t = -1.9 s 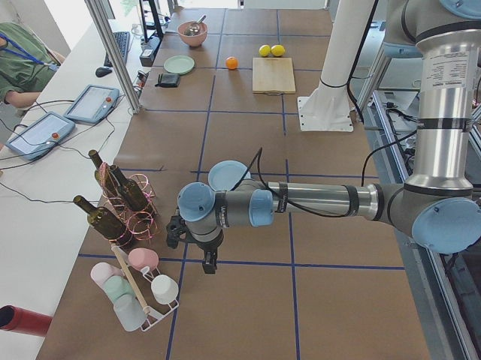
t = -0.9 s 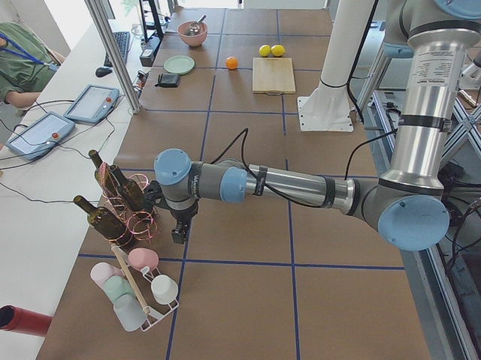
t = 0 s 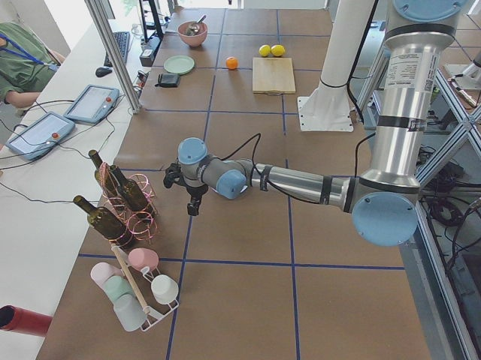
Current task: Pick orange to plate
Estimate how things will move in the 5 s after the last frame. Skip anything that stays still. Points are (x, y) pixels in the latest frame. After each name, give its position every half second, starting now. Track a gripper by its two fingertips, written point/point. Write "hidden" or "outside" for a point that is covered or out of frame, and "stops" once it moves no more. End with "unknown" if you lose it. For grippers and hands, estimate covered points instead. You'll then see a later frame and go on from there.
light blue plate: (229, 177) (229, 177) (229, 177) (229, 177) (229, 177) (228, 175) (217, 150) (216, 125) (222, 105) (226, 106) (229, 108)
robot's left gripper: (197, 213)/(204, 193) (213, 205)/(215, 185) (224, 204)/(225, 185) (228, 204)/(229, 186) (228, 202)/(230, 189) (230, 192)/(230, 191) (223, 171)/(223, 171) (214, 131)/(214, 131) (231, 115)/(231, 115) (236, 119)/(235, 116) (229, 122)/(227, 108)
robot's right gripper: (229, 4)/(229, 1) (229, 5)/(228, 1) (228, 5)/(227, 1) (227, 5)/(227, 1) (227, 5)/(227, 1) (227, 5)/(227, 1) (227, 4)/(227, 1) (228, 8)/(228, 4) (228, 10)/(227, 5) (228, 11)/(228, 7) (228, 23)/(229, 18)

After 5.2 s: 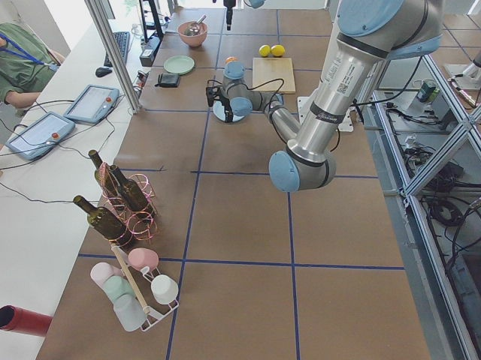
orange: (232, 63) (232, 63) (232, 63) (232, 63) (232, 63) (231, 63) (230, 64) (229, 65) (232, 74) (231, 86) (231, 97)
robot's left gripper: (226, 122)/(224, 107) (213, 121)/(213, 106) (207, 122)/(209, 107) (206, 123)/(207, 108) (206, 124)/(207, 109) (202, 126)/(204, 112) (194, 137)/(200, 122) (179, 167)/(191, 152) (184, 215)/(200, 198) (185, 240)/(202, 220) (185, 244)/(201, 224)
robot's right gripper: (229, 31)/(229, 26) (232, 49)/(233, 43) (231, 60)/(231, 52) (230, 64)/(230, 56) (231, 66)/(230, 57) (231, 66)/(231, 59) (231, 64)/(231, 58) (229, 66)/(228, 60) (233, 82)/(233, 75) (231, 103)/(230, 94) (230, 108)/(230, 100)

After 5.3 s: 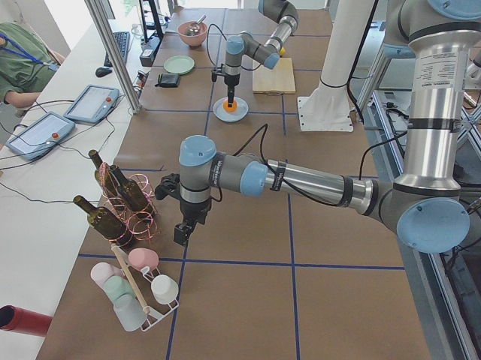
robot's left gripper: (184, 245)/(201, 224) (186, 252)/(201, 230) (202, 259)/(212, 233) (204, 260)/(212, 233) (208, 262)/(214, 235) stops
robot's right gripper: (230, 108)/(230, 97) (225, 84)/(226, 74) (222, 53)/(221, 45) (219, 33)/(217, 25) (221, 17)/(219, 11) (228, 5)/(226, 0) (236, 1)/outside stops

